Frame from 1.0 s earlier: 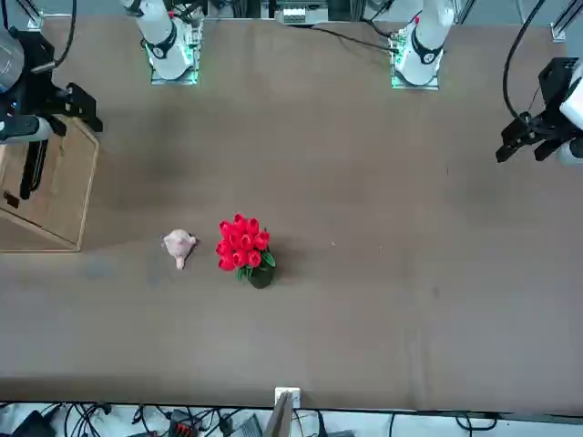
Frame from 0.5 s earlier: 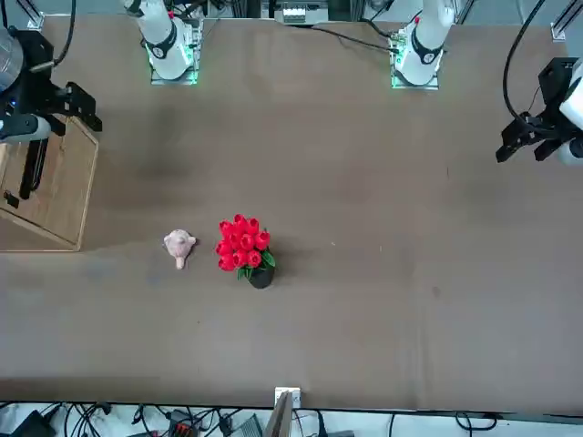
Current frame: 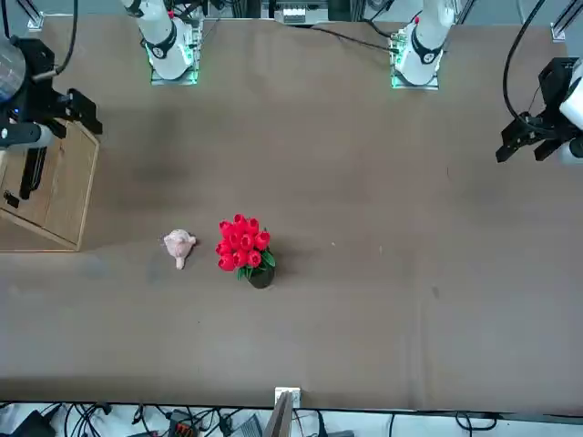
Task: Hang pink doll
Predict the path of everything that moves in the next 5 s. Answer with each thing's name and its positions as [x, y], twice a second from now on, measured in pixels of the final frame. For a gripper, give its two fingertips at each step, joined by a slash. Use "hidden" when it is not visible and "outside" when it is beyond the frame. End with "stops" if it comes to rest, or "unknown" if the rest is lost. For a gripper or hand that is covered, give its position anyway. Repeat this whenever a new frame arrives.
pink plush doll: [179, 247] [179, 247] [179, 247] [179, 247] [179, 247] [179, 247] [179, 247] [179, 247] [178, 247] [176, 247] [151, 244]
left gripper: [99, 132]/[63, 137] [107, 137]/[71, 135] [130, 166]/[105, 168] [159, 203]/[148, 212] [177, 238]/[167, 247] [189, 248]/[182, 257] [190, 247]/[187, 258] [190, 248]/[187, 259] [189, 248]/[186, 259] [187, 249]/[185, 259] [164, 243]/[158, 254]

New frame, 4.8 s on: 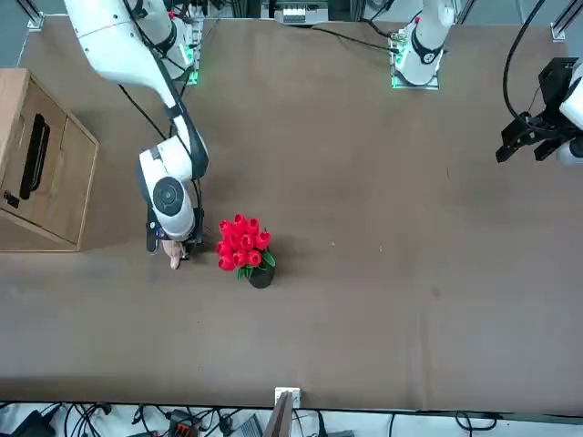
pink plush doll: [175, 248] [128, 240] [81, 230] [55, 218] [41, 211] [46, 210] [48, 210] [49, 210] [50, 214] stops
left gripper: [187, 249]/[184, 259] [141, 237]/[132, 248] [94, 222]/[80, 233] [69, 207]/[59, 219] [55, 198]/[51, 211] [59, 196]/[56, 210] [60, 195]/[56, 210] [61, 196]/[58, 210] [61, 193]/[56, 215] [60, 193]/[46, 210] [59, 194]/[32, 200]

